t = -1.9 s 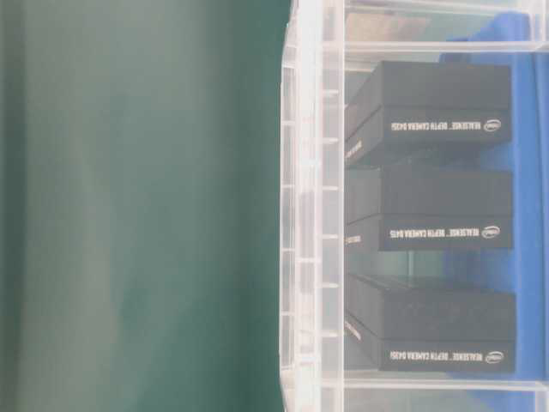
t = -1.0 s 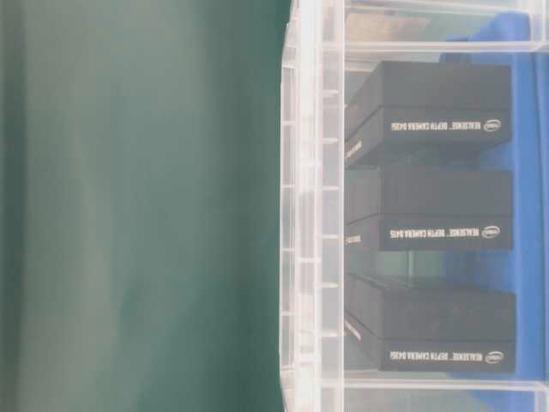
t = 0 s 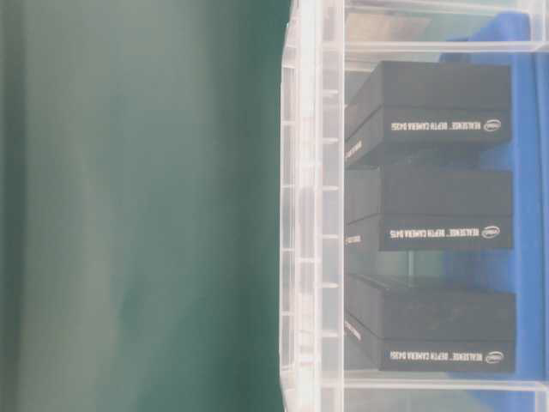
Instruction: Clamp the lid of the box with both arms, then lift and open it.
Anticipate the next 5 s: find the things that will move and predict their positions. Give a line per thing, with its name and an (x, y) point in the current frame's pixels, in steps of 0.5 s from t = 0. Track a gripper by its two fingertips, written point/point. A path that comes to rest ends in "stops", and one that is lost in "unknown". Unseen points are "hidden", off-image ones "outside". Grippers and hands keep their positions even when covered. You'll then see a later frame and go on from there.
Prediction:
clear plastic lid: (304, 215) (304, 215) (304, 215) (304, 215) (304, 215) (304, 214) (304, 213) (296, 213) (261, 212) (232, 212) (228, 213)
right gripper: outside outside outside outside outside (330, 4)/(330, 0) (330, 5)/(330, 0) (326, 5)/(326, 0) (309, 2)/(307, 0) (293, 1)/(290, 0) outside

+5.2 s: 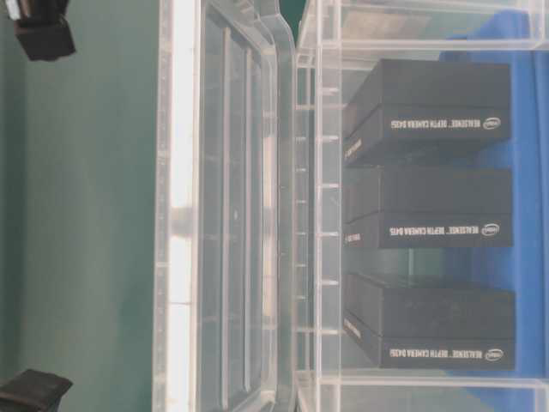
clear plastic lid: (228, 214) (219, 212) (217, 209) (224, 209) (279, 210) (418, 209) (539, 209) hidden hidden hidden hidden

